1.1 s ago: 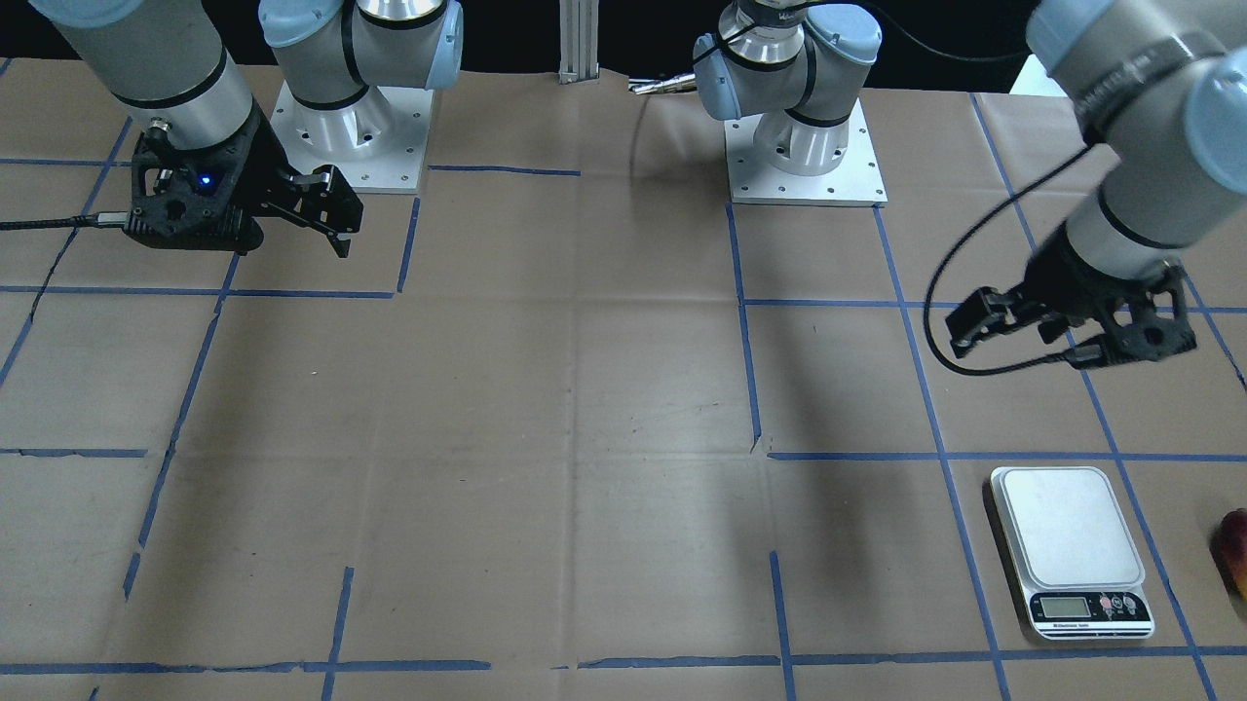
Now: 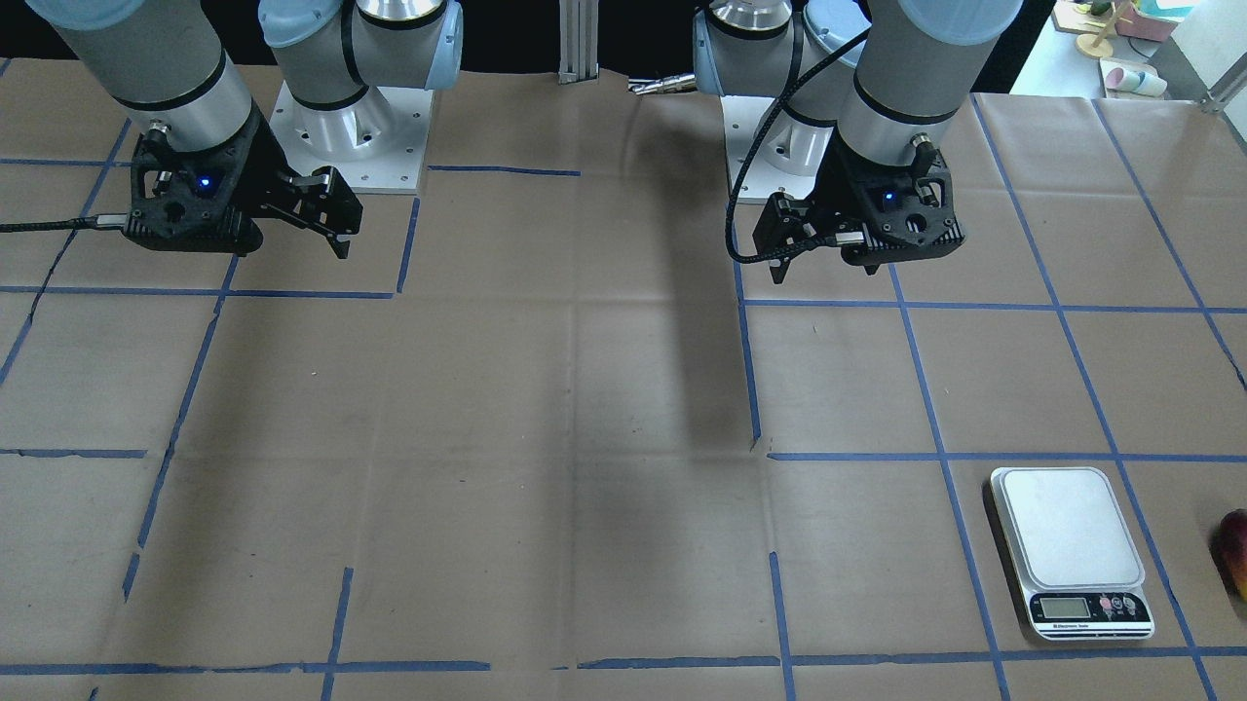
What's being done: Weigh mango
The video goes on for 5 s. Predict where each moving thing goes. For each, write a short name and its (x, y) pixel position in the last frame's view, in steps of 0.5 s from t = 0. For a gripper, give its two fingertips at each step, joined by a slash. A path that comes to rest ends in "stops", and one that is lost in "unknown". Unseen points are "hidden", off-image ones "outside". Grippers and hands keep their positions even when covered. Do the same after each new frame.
red-yellow mango: (1245, 555) (1245, 555) (1245, 555) (1242, 553) (1225, 545) (1208, 537) (1187, 530) (1141, 531) (1102, 531) (1095, 530) (1091, 530)
right gripper: (777, 280)/(764, 240) (927, 331)/(919, 295) outside outside outside outside (1158, 528)/(1158, 493) (1113, 529)/(1114, 496) (1067, 519)/(1068, 487) (1012, 449)/(1010, 414) (951, 390)/(945, 353)

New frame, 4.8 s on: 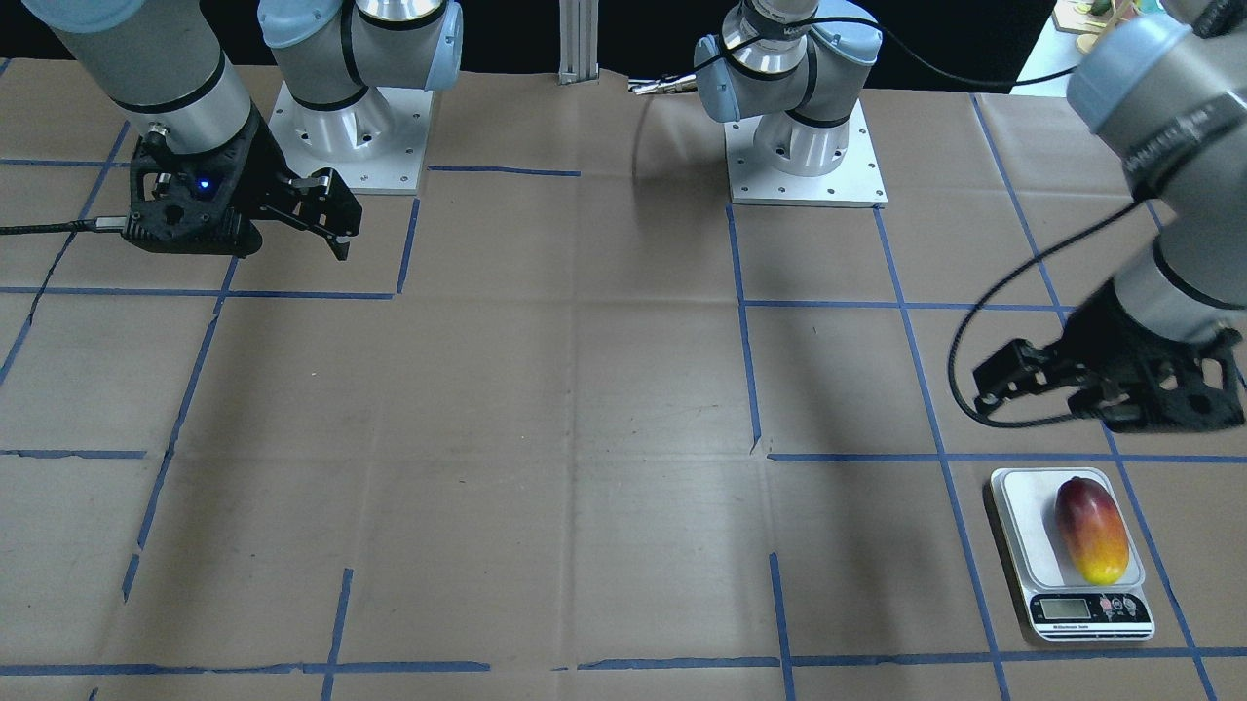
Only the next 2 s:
right gripper: (984, 413)/(980, 376) (914, 366)/(907, 328) (845, 319)/(833, 280) (809, 296)/(795, 256) (809, 299)/(795, 258)

